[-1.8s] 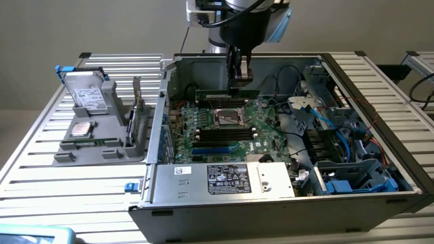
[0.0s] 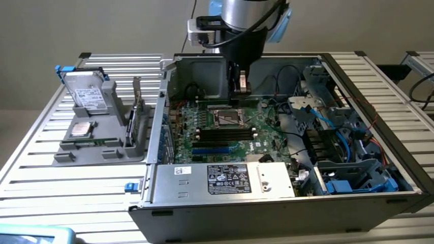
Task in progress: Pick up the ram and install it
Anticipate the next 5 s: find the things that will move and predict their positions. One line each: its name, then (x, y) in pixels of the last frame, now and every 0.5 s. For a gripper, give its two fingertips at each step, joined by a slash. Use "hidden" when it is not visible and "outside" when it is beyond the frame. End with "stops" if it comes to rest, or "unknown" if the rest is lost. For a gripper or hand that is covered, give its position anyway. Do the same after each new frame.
green RAM stick: (227, 104) (228, 107) (228, 110) (228, 112) (228, 115) (228, 118) (229, 120) (229, 122) (228, 124) stops
gripper: (232, 103)/(233, 103) (233, 105)/(233, 106) (232, 108)/(232, 109) (232, 111)/(232, 112) (232, 114)/(232, 115) (232, 116)/(232, 117) (232, 118)/(233, 119) (232, 120)/(232, 121) (232, 122)/(232, 123) (232, 123)/(232, 124) (231, 125)/(232, 126)

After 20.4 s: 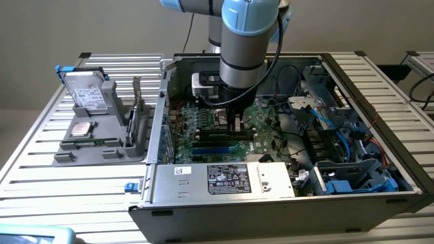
gripper: (231, 133)/(231, 133) (231, 132)/(231, 134) (230, 129)/(231, 137) (230, 128)/(231, 138) (230, 128)/(231, 138) (230, 128)/(231, 138) (230, 126)/(232, 140) stops

